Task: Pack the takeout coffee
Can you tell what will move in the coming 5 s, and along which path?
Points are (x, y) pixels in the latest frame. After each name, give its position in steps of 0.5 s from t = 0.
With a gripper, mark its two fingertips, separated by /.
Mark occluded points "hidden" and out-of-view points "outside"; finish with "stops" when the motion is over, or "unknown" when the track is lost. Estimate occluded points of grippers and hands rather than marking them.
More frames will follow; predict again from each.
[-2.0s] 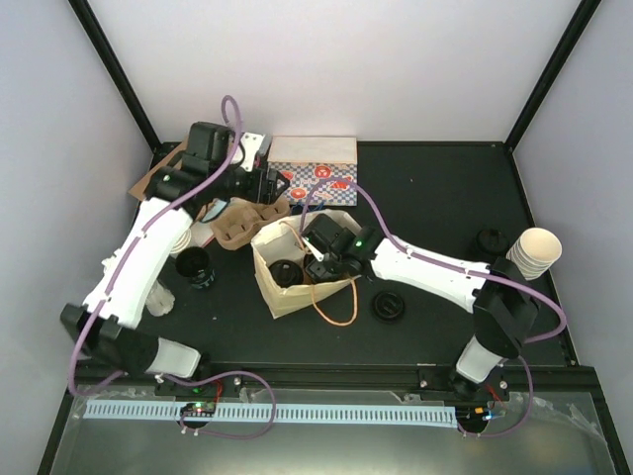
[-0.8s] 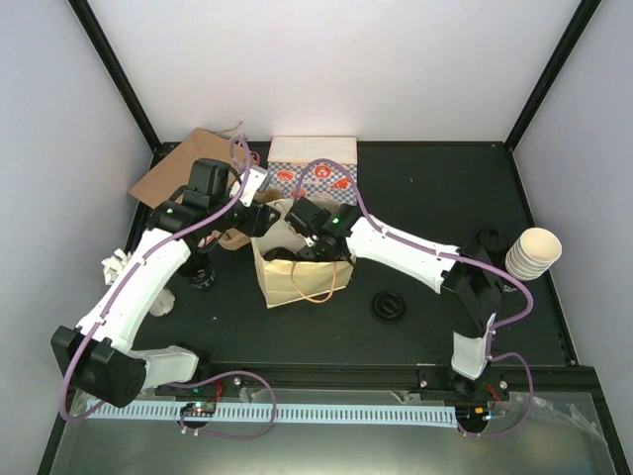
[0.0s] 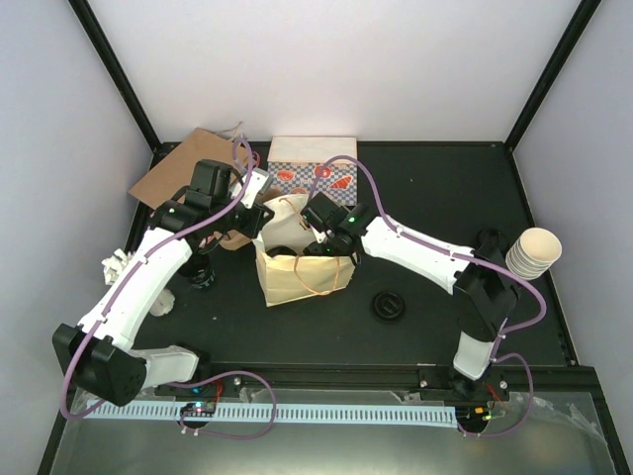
cream paper bag: (304, 250) (303, 252) (303, 252) (303, 252) (304, 252) (306, 254) (314, 255) (316, 255) (316, 252) stops
black-lidded coffee cup: (318, 256) (316, 259) (315, 260) (315, 260) (316, 259) (316, 261) (325, 255) hidden (334, 251) stops
black-lidded coffee cup: (282, 260) (281, 261) (280, 261) (280, 261) (281, 260) (283, 264) (293, 267) stops
robot's left gripper: (268, 213)/(272, 215) (267, 214)/(274, 218) (262, 211)/(277, 219) (264, 212)/(280, 221) (266, 211)/(281, 220) (269, 213)/(280, 220) (278, 220)/(278, 220) (282, 222)/(282, 222) (281, 222)/(282, 223) (276, 211)/(293, 224) (280, 199)/(299, 214)
robot's right gripper: (315, 266)/(335, 253) (312, 269)/(332, 255) (312, 269)/(332, 255) (315, 267)/(335, 254) (313, 268)/(334, 254) (314, 267)/(334, 253) (311, 258)/(343, 234) (318, 243)/(354, 221) (326, 212)/(368, 195) (348, 219)/(388, 203) (344, 226)/(372, 213)

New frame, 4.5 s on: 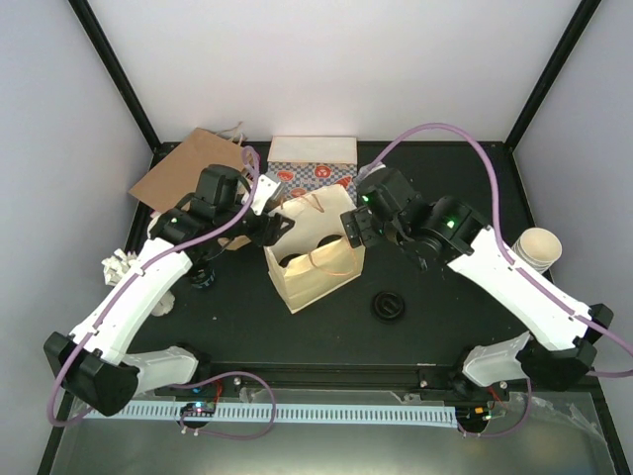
cream paper bag: (315, 248) (314, 248) (314, 249) (314, 249) (314, 250) (313, 249) (320, 244) (331, 238) (334, 229) stops
black-lidded coffee cup: (332, 249) (332, 250) (332, 250) (332, 250) (332, 250) (332, 250) (339, 247) (349, 244) (354, 238) hidden hidden
black-lidded coffee cup: (295, 268) (295, 269) (295, 269) (295, 269) (295, 269) (295, 268) (302, 262) (311, 253) (312, 241) hidden hidden
robot's left gripper: (276, 211)/(293, 224) (280, 198)/(299, 214) (282, 192)/(302, 209) (285, 187)/(304, 204) (282, 183)/(302, 200) (287, 183)/(305, 199) (295, 185)/(296, 186) (304, 163)/(304, 163) (307, 149)/(326, 159) (200, 177)/(243, 181) (131, 250)/(166, 231)
robot's right gripper: (348, 219)/(388, 203) (344, 226)/(371, 213) (343, 225)/(369, 214) (341, 226)/(364, 215) (345, 225)/(358, 219) (347, 220)/(362, 212) (361, 213)/(361, 213) (384, 212)/(384, 212) (378, 213)/(400, 205) (391, 199)/(417, 191) (393, 212)/(417, 203)

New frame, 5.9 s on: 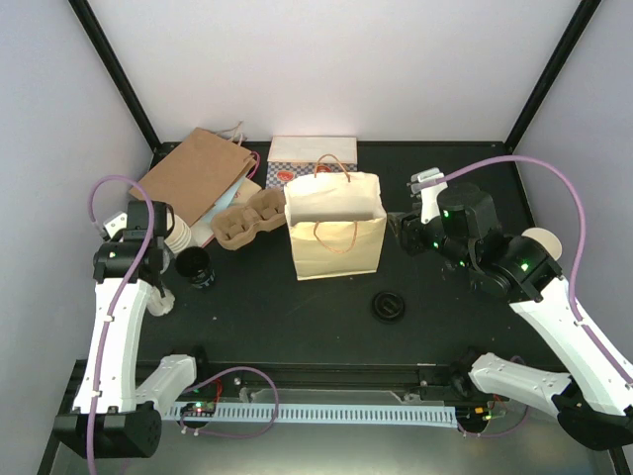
white wrapped straws: (135, 277) (135, 277) (134, 276) (128, 265) (129, 234) (223, 188) (246, 175) (291, 176) (329, 176) hidden hidden
robot's left gripper: (127, 268)/(146, 253) (131, 264)/(135, 262) (121, 255)/(121, 255) (98, 235)/(98, 235) (102, 219)/(102, 219) (192, 171)/(192, 171) (218, 149)/(218, 149) (288, 136)/(288, 136) (316, 152)/(316, 152) (293, 163)/(317, 186) (241, 201)/(276, 216)
robot's right gripper: (389, 216)/(414, 207) (389, 216)/(414, 207) (386, 216)/(410, 207) (384, 217)/(409, 208) (384, 217)/(408, 208) (384, 217)/(408, 208) (391, 216)/(416, 207) (407, 211)/(433, 204) (416, 210)/(442, 203) (407, 210)/(438, 203) (406, 234)/(449, 222)

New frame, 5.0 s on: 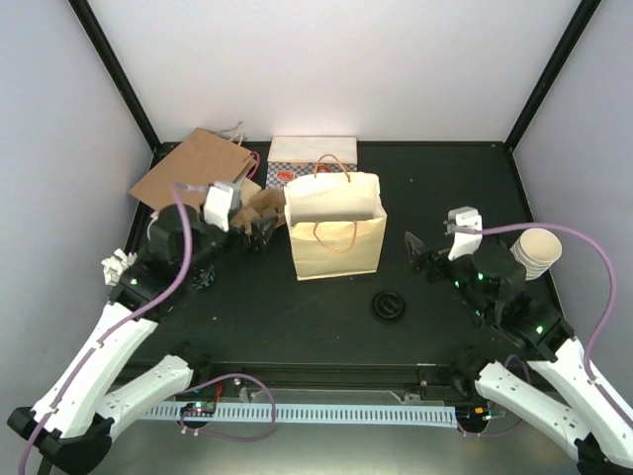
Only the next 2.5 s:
robot's left gripper: (242, 203)/(277, 217) (230, 239)/(265, 248) (208, 228)/(245, 230) (192, 222)/(229, 221) (195, 215)/(232, 217) (197, 218)/(233, 221)
robot's right gripper: (406, 234)/(449, 223) (398, 248)/(438, 237) (417, 226)/(455, 222) (427, 224)/(463, 222) (431, 220)/(465, 218) (429, 218)/(466, 215)

